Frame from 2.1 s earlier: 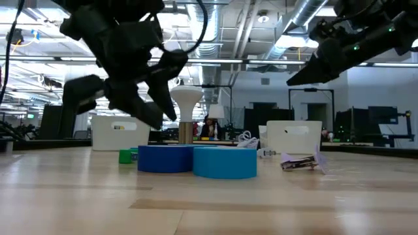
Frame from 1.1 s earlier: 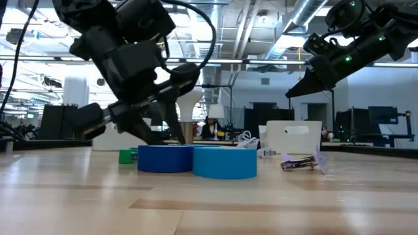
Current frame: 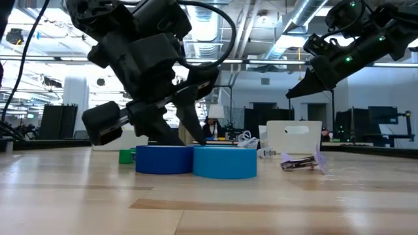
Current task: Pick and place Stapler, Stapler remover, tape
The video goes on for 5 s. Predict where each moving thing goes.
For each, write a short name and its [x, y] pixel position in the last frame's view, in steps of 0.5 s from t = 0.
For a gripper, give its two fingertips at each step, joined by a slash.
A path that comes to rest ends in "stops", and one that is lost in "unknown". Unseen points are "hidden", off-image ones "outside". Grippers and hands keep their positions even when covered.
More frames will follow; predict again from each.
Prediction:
teal tape roll: [206, 155] [216, 155] [218, 155] [221, 152] [223, 136] [208, 109] [125, 42] hidden hidden hidden hidden
robot's left gripper: [199, 153]/[184, 162] [212, 145]/[201, 152] [218, 139]/[208, 146] [214, 146]/[205, 151] [219, 155]/[213, 159] [223, 105]/[223, 105] [142, 33]/[141, 32] outside outside outside outside

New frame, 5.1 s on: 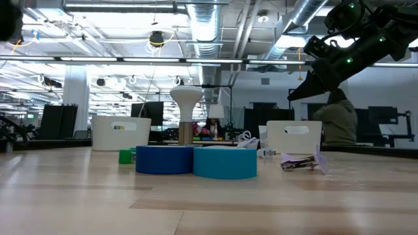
robot's left gripper: outside [42, 11]/[42, 8] [114, 55]/[114, 55] [172, 96]/[172, 95] [172, 132]/[174, 132] [170, 146]/[173, 147] [168, 151]/[171, 152] [170, 153]/[172, 155] [173, 152]/[174, 153] [174, 151]/[175, 151] [177, 127]/[178, 127]

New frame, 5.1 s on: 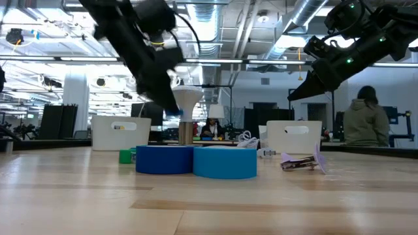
small blue stapler: [173, 112] [143, 73] [124, 87] [114, 112] [113, 125] [114, 125] hidden hidden hidden hidden hidden
robot's left gripper: [176, 115]/[177, 115] [141, 67]/[143, 67] [124, 81]/[126, 81] [112, 115]/[115, 115] [110, 124]/[113, 124] [111, 122]/[117, 123] [116, 118]/[123, 118] [119, 116]/[126, 116] [143, 98]/[148, 96] [164, 66]/[164, 63] [160, 62]/[160, 61]

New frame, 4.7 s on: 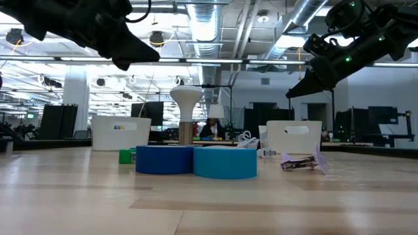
blue staple remover: hidden hidden hidden hidden hidden hidden hidden [150, 106] [139, 95] [121, 119] hidden
robot's left gripper: [160, 59]/[159, 57] [171, 75]/[170, 73] [150, 111]/[148, 111] [149, 120]/[142, 119] [139, 157]/[132, 159] [146, 156]/[141, 158] [145, 156]/[143, 157] [150, 117]/[149, 118] [140, 89]/[141, 89] [117, 122]/[119, 123] [115, 126]/[117, 127]

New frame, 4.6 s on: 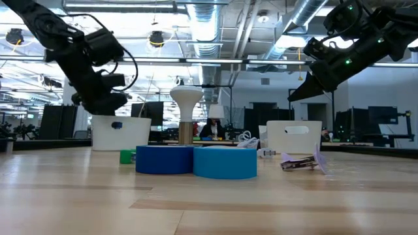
robot's left gripper: [114, 126]/[116, 127] [115, 126]/[118, 127] [115, 125]/[120, 127] [120, 121]/[125, 123] [138, 113]/[142, 114] [154, 94]/[157, 94] [164, 70]/[163, 68] [156, 87]/[151, 83] [144, 132]/[137, 131] [143, 152]/[138, 151] [146, 162]/[142, 161]

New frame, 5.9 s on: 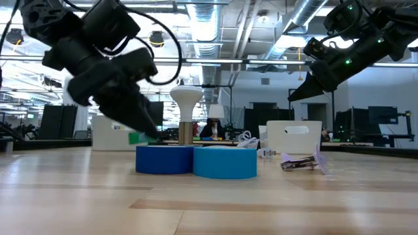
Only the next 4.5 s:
green stapler: [144, 137] [146, 110] [142, 90] [133, 98] hidden hidden hidden hidden hidden hidden
robot's left gripper: [157, 139]/[157, 139] [166, 108]/[166, 108] [155, 87]/[155, 87] [132, 106]/[132, 106] [112, 122]/[113, 122] [126, 117]/[129, 117] [158, 94]/[158, 94] [170, 64]/[170, 64] [172, 97]/[172, 97] [163, 86]/[162, 86]

